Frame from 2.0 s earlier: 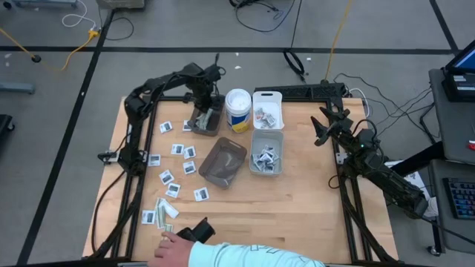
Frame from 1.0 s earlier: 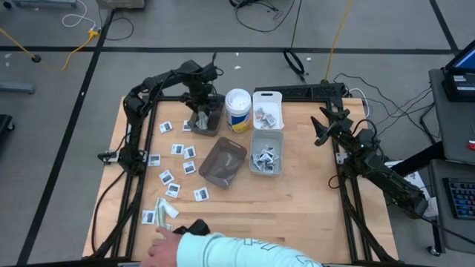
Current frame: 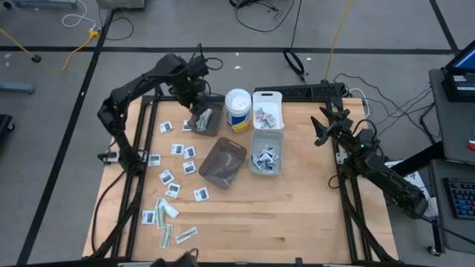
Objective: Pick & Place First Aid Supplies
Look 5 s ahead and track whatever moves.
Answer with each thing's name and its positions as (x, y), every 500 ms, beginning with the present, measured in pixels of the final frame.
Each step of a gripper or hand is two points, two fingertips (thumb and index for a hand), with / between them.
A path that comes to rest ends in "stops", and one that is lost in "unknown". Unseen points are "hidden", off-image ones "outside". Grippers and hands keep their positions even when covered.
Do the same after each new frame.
green wrapped bandage: (186, 234) (186, 234) (186, 234) (186, 234) (186, 234) hidden hidden hidden hidden hidden (190, 222)
robot's left gripper: (189, 110)/(197, 117) (189, 139)/(195, 149) (181, 176)/(186, 189) (175, 206)/(180, 220) (182, 214)/(188, 228) (182, 223)/(187, 237) (187, 228)/(191, 242) (189, 230)/(193, 243) (190, 233)/(192, 239) (197, 231)/(197, 231) (193, 217)/(193, 217)

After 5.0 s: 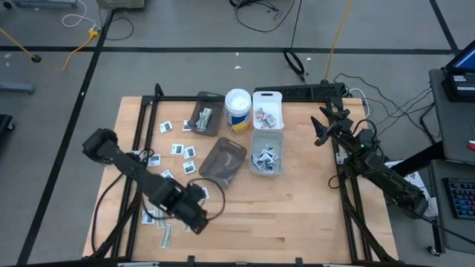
green wrapped bandage: (190, 222) (191, 185) (191, 147) (194, 120) (197, 111) (200, 116) stops
robot's left gripper: (193, 217)/(193, 217) (181, 193)/(181, 193) (191, 143)/(192, 143) (193, 119)/(193, 119) (199, 107)/(199, 107) (201, 114)/(201, 114) (203, 114)/(205, 114) (201, 109)/(210, 111) (203, 106)/(212, 110) (198, 120)/(208, 122) (181, 158)/(192, 161)

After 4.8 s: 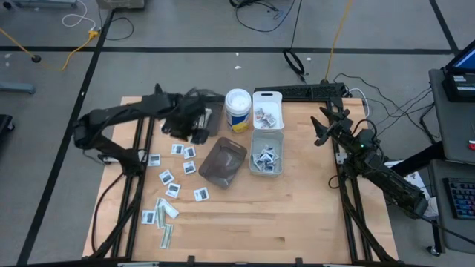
green wrapped bandage: (166, 236) (166, 236) (166, 236) (166, 236) hidden hidden hidden hidden hidden (165, 215) (174, 183)
robot's left gripper: (189, 141)/(200, 144) (167, 179)/(178, 183) (157, 204)/(168, 208) (155, 225)/(166, 228) (158, 227)/(169, 230) (162, 232)/(173, 235) (165, 234)/(173, 237) (170, 232)/(171, 232) (173, 218)/(173, 218) (169, 211)/(169, 211) (178, 179)/(178, 179)

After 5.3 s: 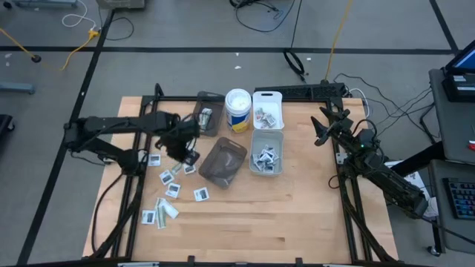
green wrapped bandage: (179, 166) (185, 140) (189, 130) (194, 120) (197, 112) (197, 112) (198, 114) (200, 117) (200, 116) hidden hidden
human hand: outside outside outside outside (184, 265)/(158, 251) (177, 265)/(156, 251) (172, 265)/(156, 255) (172, 266)/(160, 263) outside outside outside
robot's left gripper: (182, 162)/(182, 162) (188, 139)/(188, 139) (196, 117)/(196, 117) (198, 109)/(198, 109) (202, 113)/(202, 113) (199, 112)/(204, 115) (198, 112)/(208, 116) (196, 101)/(200, 111) (194, 98)/(202, 106) (194, 118)/(202, 125) (180, 153)/(191, 158)

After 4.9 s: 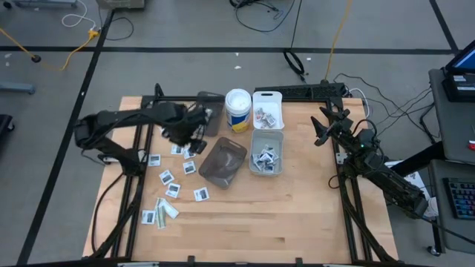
green wrapped bandage: (161, 217) (161, 217) (161, 217) (161, 217) (161, 217) hidden hidden hidden hidden hidden (181, 167)
robot's left gripper: (184, 147)/(194, 152) (165, 173)/(177, 177) (157, 193)/(170, 194) (151, 212)/(165, 212) (151, 219)/(165, 220) (157, 223)/(170, 224) (162, 227)/(169, 229) (164, 227)/(165, 228) (161, 223)/(161, 223) (172, 203)/(172, 203) (183, 171)/(183, 171)

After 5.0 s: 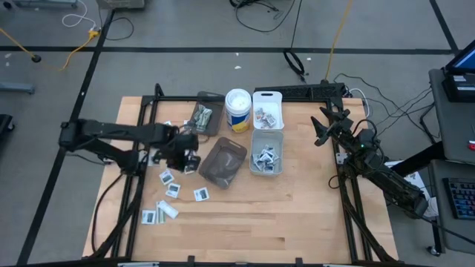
green wrapped bandage: (181, 167) (189, 145) (200, 123) (204, 117) (207, 118) (213, 119) stops
human hand: outside outside (157, 266)/(143, 263) (173, 266)/(152, 259) (179, 266)/(157, 258) (170, 266)/(154, 261) outside outside outside outside outside
robot's left gripper: (183, 171)/(183, 171) (187, 147)/(187, 147) (197, 120)/(197, 120) (201, 113)/(201, 113) (204, 117)/(204, 117) (202, 116)/(209, 118) (200, 113)/(209, 115) (196, 117)/(206, 118) (184, 137)/(194, 139) (169, 162)/(180, 163) (160, 179)/(172, 178)

